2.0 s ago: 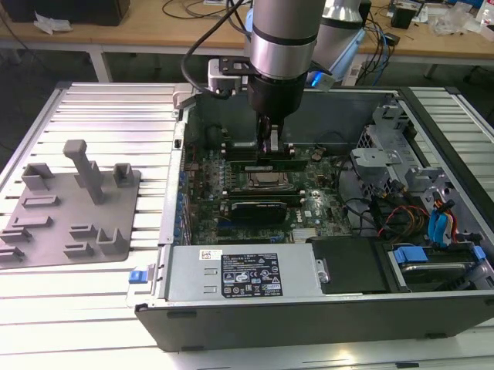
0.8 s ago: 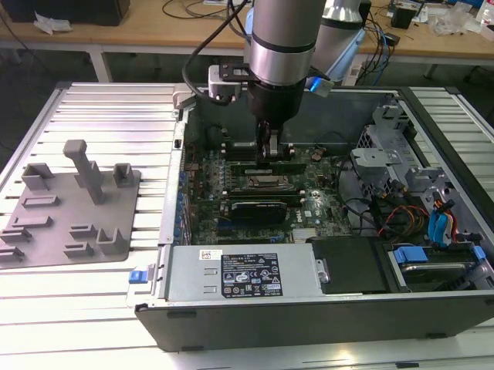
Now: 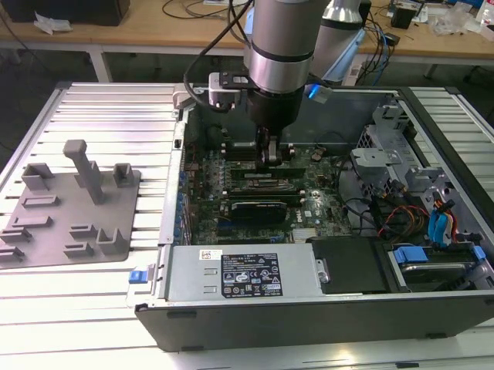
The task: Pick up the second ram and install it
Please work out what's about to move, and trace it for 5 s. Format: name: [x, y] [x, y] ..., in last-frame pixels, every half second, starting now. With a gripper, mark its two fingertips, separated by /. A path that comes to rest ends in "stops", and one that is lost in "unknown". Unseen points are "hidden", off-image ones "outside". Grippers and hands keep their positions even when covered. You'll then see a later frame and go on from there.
green RAM stick: [268, 174] [268, 177] [267, 179] [267, 182] [266, 184] [265, 186] stops
gripper: [258, 182]/[258, 182] [257, 185]/[257, 185] [257, 188]/[257, 188] [257, 189]/[257, 189] [256, 191]/[256, 191] [255, 193]/[255, 193] stops

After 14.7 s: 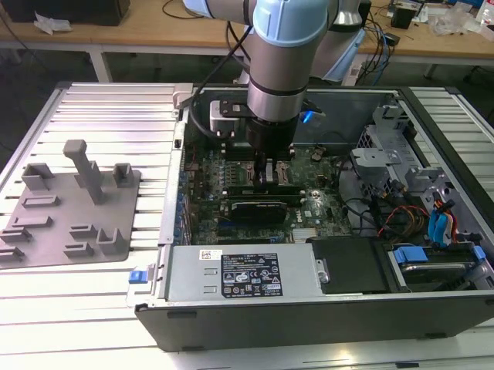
gripper: [255, 196]/[256, 202] [255, 194]/[256, 199] [256, 190]/[257, 196] [256, 191]/[256, 194] [257, 192]/[257, 192] [262, 192]/[262, 192] [263, 191]/[263, 191] stops

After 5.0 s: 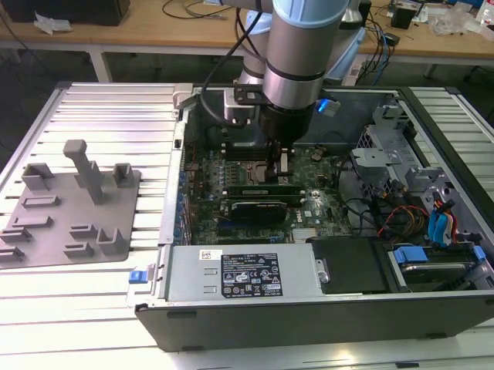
gripper: [266, 191]/[266, 191] [277, 191]/[277, 191] [283, 191]/[283, 191] [293, 190]/[293, 190] stops

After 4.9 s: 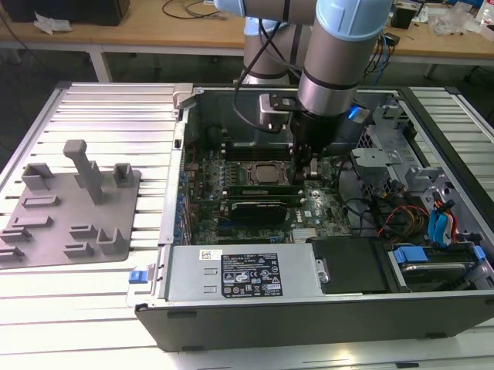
gripper: [293, 195]/[293, 195] [293, 191]/[293, 191] [282, 191]/[282, 191] [267, 192]/[267, 192] [254, 192]/[254, 192] [251, 194]/[251, 194] [248, 195]/[248, 195] [248, 196]/[248, 196] [248, 197]/[248, 197] [248, 197]/[248, 197] [248, 193]/[248, 193]

